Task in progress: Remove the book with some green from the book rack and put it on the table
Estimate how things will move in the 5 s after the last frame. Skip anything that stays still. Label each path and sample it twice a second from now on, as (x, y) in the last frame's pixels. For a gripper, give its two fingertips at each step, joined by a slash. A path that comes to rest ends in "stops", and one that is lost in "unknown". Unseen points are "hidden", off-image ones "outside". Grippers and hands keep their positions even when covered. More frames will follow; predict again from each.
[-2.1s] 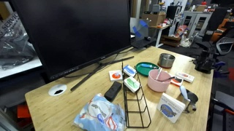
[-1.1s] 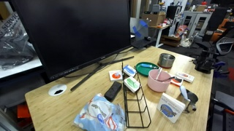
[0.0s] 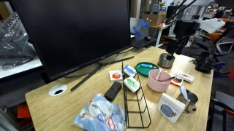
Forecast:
gripper: (177, 54)/(169, 60) (178, 54)/(169, 59) (176, 56)/(166, 60) (174, 58)/(163, 62) (174, 59)/(163, 62) (170, 57)/(159, 62) (161, 62)/(152, 68) (153, 66)/(144, 73) (151, 68)/(143, 76) (142, 76)/(135, 87) (137, 77)/(129, 88)

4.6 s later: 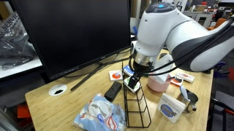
white and green vegetables book: (132, 84) (132, 84) (131, 84) (131, 84) (131, 83) (131, 83) (131, 83) (131, 82) (130, 81) (129, 79) (128, 78)
gripper: (140, 76)/(133, 88) (138, 77)/(129, 88) (141, 80)/(133, 92) (139, 81)/(131, 93) (140, 82)/(132, 95) (139, 82)/(132, 94) (138, 80)/(133, 93) (139, 78)/(133, 91) (138, 78)/(134, 89) (136, 78)/(134, 83) (136, 79)/(135, 81)

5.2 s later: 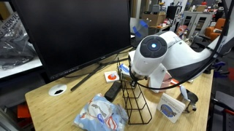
black wire book rack: (133, 94) (133, 95) (133, 97) (133, 99) stops
gripper: (136, 79)/(135, 81) (136, 79)/(134, 81) (136, 80)/(135, 82) (137, 81)/(135, 83) (135, 77)/(134, 79) (139, 83)/(136, 85) (141, 79)/(134, 85) (142, 77)/(133, 85) (139, 77)/(132, 88) (137, 74)/(131, 86) (136, 74)/(130, 86)

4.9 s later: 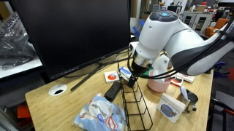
white and green vegetables book: (127, 78) (127, 77) (121, 72) (116, 68) (116, 70) (119, 72) (122, 71) (128, 67) (134, 65) (139, 68) (149, 76)
white and blue small book: (126, 72) (126, 72) (121, 66) (114, 63) (113, 64) (115, 68) hidden (121, 72) stops
black wire book rack: (133, 100) (133, 99) (127, 93) (123, 87) (125, 88) (129, 94) (131, 99) (132, 101) stops
white book with orange circle: (112, 77) (112, 77) (111, 77) (109, 77) stops
black rectangular case: (113, 91) (113, 91) (112, 91) (111, 91) (111, 91) (112, 91) (108, 92) stops
gripper: (136, 74)/(130, 86) (135, 73)/(130, 85) (129, 72)/(125, 81) (123, 71)/(121, 76) (122, 72)/(121, 74) (126, 76)/(125, 77) (130, 78)/(129, 80) (137, 72)/(135, 73) (140, 74)/(139, 75) (147, 75)/(145, 75) (158, 84)/(156, 84)

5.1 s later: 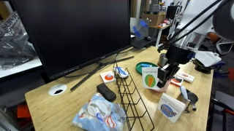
white and green vegetables book: (151, 78) (156, 87) (158, 91) (158, 90) (159, 90) (159, 90) (166, 97) (182, 113) (190, 122) (180, 120) (174, 119)
gripper: (161, 86)/(159, 87) (166, 96)/(165, 97) (168, 100)/(166, 102) (170, 105)/(168, 107) (170, 105)/(167, 106) (170, 105)/(168, 106) (174, 108)/(171, 110) outside outside outside outside

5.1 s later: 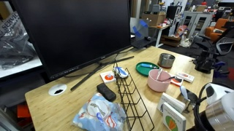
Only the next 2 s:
white and green vegetables book: (174, 119) (174, 121) (175, 124) (175, 126) (175, 126)

